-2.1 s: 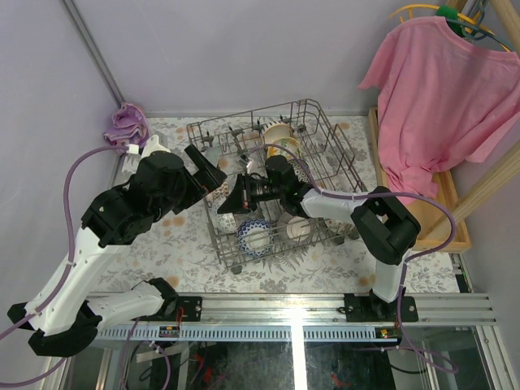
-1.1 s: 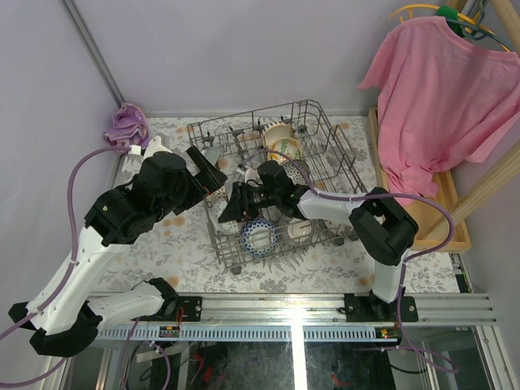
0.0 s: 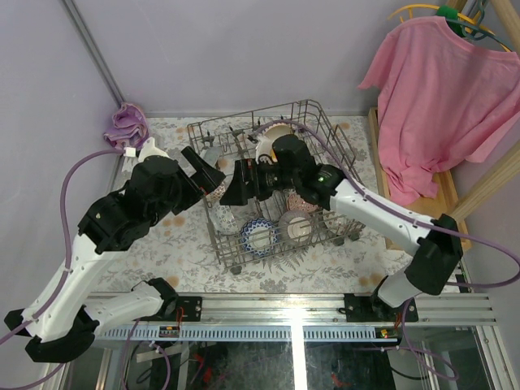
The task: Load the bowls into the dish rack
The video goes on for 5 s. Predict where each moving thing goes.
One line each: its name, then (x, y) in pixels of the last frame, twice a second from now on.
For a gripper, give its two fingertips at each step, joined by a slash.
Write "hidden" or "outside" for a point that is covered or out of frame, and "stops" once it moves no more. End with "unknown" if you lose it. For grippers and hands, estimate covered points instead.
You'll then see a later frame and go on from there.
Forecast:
robot's left gripper: (196, 192)/(220, 174) (195, 186)/(219, 169) (200, 165)/(222, 145) (187, 153)/(206, 130) (183, 151)/(202, 128) (176, 156)/(196, 133) (174, 166)/(194, 144) (174, 169)/(194, 148) stops
robot's right gripper: (221, 201)/(239, 196) (246, 186)/(265, 183) (271, 157)/(293, 160) (310, 175)/(334, 176) (291, 154)/(315, 157) (231, 117)/(251, 124) (207, 134)/(224, 144) (208, 140)/(224, 150) (210, 149)/(223, 158) (208, 147)/(211, 150) (203, 148)/(203, 148)

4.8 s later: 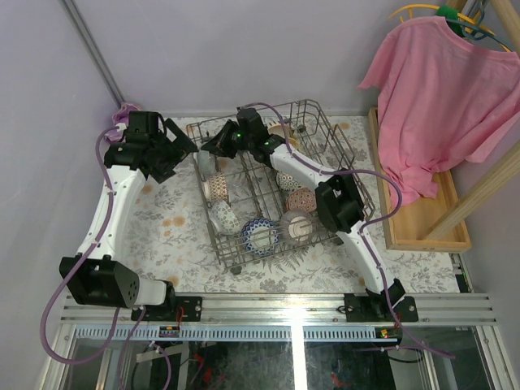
wire dish rack: (278, 183) (278, 182) (277, 181) (277, 180) (276, 180) (269, 176) stops
grey-blue bowl: (206, 163) (206, 163) (206, 156) (206, 149) (206, 144) (203, 143) (202, 143) (208, 145) (253, 116) (277, 113) (288, 120)
robot's left gripper: (174, 171)/(195, 150) (174, 170)/(194, 150) (174, 171)/(194, 150) (171, 172)/(192, 152) (171, 172)/(192, 152) (171, 172)/(192, 152) (172, 174)/(192, 154) (181, 177)/(199, 160) (221, 194)/(242, 179) (273, 197)/(291, 190) (293, 204)/(304, 201)
robot's right gripper: (203, 148)/(203, 148) (203, 147)/(203, 147) (204, 143)/(204, 143) (203, 141)/(203, 141) (203, 138)/(203, 138) (199, 137)/(200, 138) (199, 137)/(199, 138) (205, 140)/(205, 141) (248, 106)/(248, 106) (278, 103)/(279, 103) (285, 114)/(285, 114)

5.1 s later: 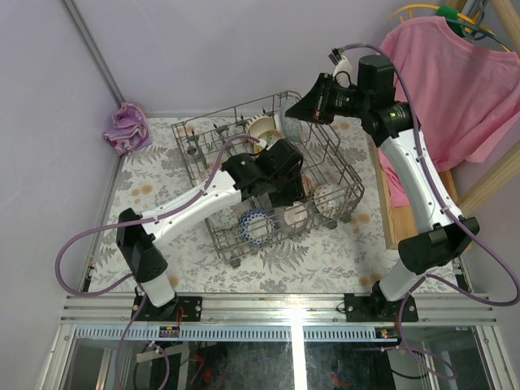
wire dish rack: (266, 175) (279, 194) (284, 203) stops
grey-blue bowl: (291, 122) (292, 126) (278, 134) (250, 152) (255, 163) (256, 166) (259, 170) stops
white bowl with green pattern: (221, 211) hidden hidden hidden hidden (228, 239) stops
robot's left gripper: (295, 204)/(306, 201) (299, 229)/(310, 227) (282, 253)/(292, 250) (254, 256)/(267, 251) (239, 247)/(254, 239) (232, 243)/(246, 234) stops
robot's right gripper: (286, 113)/(287, 113) (288, 119)/(289, 119) (274, 127)/(275, 127) (243, 148)/(244, 148) (246, 156)/(247, 157) (248, 157)/(249, 158) (251, 162)/(252, 163) (251, 161)/(252, 161) (248, 160)/(255, 163) (249, 159)/(258, 164) (251, 153)/(261, 157)

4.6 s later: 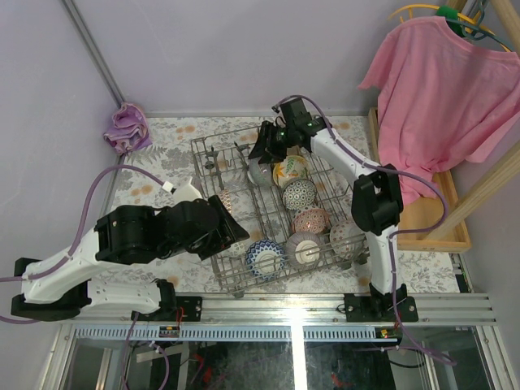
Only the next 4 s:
robot's left gripper: (231, 242)/(246, 233) (232, 239)/(246, 230) (225, 226)/(240, 215) (219, 220)/(236, 209) (221, 222)/(238, 210) (221, 235)/(240, 222) (222, 217)/(247, 199) (202, 189)/(229, 174) (192, 186)/(221, 178)
robot's right gripper: (249, 156)/(259, 161) (252, 154)/(262, 158) (260, 141)/(273, 144) (276, 151)/(292, 152) (275, 160)/(292, 161) (274, 180)/(291, 180) (286, 183)/(310, 180) (326, 173)/(357, 171) (353, 165)/(386, 169)

